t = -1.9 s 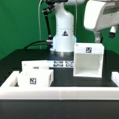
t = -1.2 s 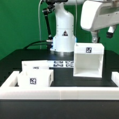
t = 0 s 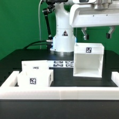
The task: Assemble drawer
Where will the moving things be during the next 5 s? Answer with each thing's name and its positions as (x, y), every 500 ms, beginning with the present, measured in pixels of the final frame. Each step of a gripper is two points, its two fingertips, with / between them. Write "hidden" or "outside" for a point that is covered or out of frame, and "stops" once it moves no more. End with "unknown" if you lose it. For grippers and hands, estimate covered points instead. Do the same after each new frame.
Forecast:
white drawer housing: (89, 60) (89, 60) (89, 60) (89, 60) (88, 61) (87, 61) (87, 63) (89, 66) (93, 68) (96, 69) (97, 70)
gripper: (89, 39)/(106, 38) (89, 41)/(106, 40) (90, 46)/(107, 46) (93, 48)/(106, 48) (98, 48)/(101, 48) (99, 48)/(100, 48) (101, 50)/(102, 50) (104, 52)/(105, 52) (109, 54)/(110, 54) (112, 56)/(113, 56) (114, 57)/(116, 57)

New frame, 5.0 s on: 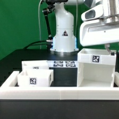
white drawer housing: (97, 70) (98, 70) (99, 70) (100, 70) (104, 70) (107, 71) stops
gripper: (114, 57)/(116, 57) (114, 58)/(116, 58) (110, 58)/(112, 58) (108, 59)/(110, 59) (108, 60)/(109, 60) (109, 60)/(109, 60) (105, 56)/(114, 56) (101, 49)/(117, 48) (94, 49)/(116, 47) (88, 50)/(111, 47) (53, 57)/(74, 55)

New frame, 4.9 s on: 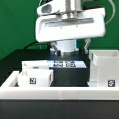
white drawer with knob: (35, 79) (35, 79) (35, 79) (35, 79) (35, 79) (35, 79) (34, 79) (33, 79) (35, 79) (41, 78) (47, 78)
gripper: (59, 56)/(81, 54) (45, 59)/(66, 58) (40, 65)/(60, 63) (41, 69)/(60, 68) (39, 75)/(57, 75) (38, 80)/(56, 80) (45, 80)/(51, 80) (48, 80)/(49, 80) (54, 77)/(55, 76) (55, 76)/(56, 76) (56, 77)/(57, 76)

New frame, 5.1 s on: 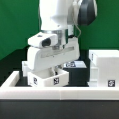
white drawer with knob: (48, 78) (56, 79) (60, 80) (70, 80) (71, 81) (74, 81) (79, 81) (84, 81) (87, 81) stops
gripper: (55, 77)/(56, 77) (56, 77)/(57, 77) (57, 78)/(57, 77) (65, 78)/(66, 77) (67, 78)/(67, 78) (71, 79)/(71, 78) (73, 79)/(73, 78) (76, 79)/(76, 79) (78, 79)/(78, 79) (79, 79)/(79, 79) (78, 80)/(78, 75)

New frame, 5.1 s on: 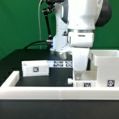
white drawer with knob: (86, 81) (86, 81) (86, 81) (86, 81) (87, 81) (88, 81) (87, 81) (94, 81) (101, 81) (105, 81) (105, 81)
gripper: (78, 80)/(78, 74) (75, 70)/(75, 64) (62, 73)/(63, 67) (63, 80)/(64, 73) (63, 82)/(63, 75) (71, 82)/(72, 75) (71, 83)/(71, 76) (78, 84)/(75, 76) (86, 83)/(82, 76) (86, 83)/(83, 75) (65, 79)/(65, 72)

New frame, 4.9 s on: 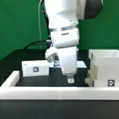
gripper: (70, 81)/(69, 74) (50, 70)/(52, 66) (45, 64)/(45, 63) (44, 63)/(44, 63) (35, 58)/(35, 58) (44, 62)/(53, 59) (40, 62)/(55, 59) (34, 60)/(49, 58) (34, 62)/(50, 60) (37, 69)/(52, 67) (40, 70)/(48, 69)

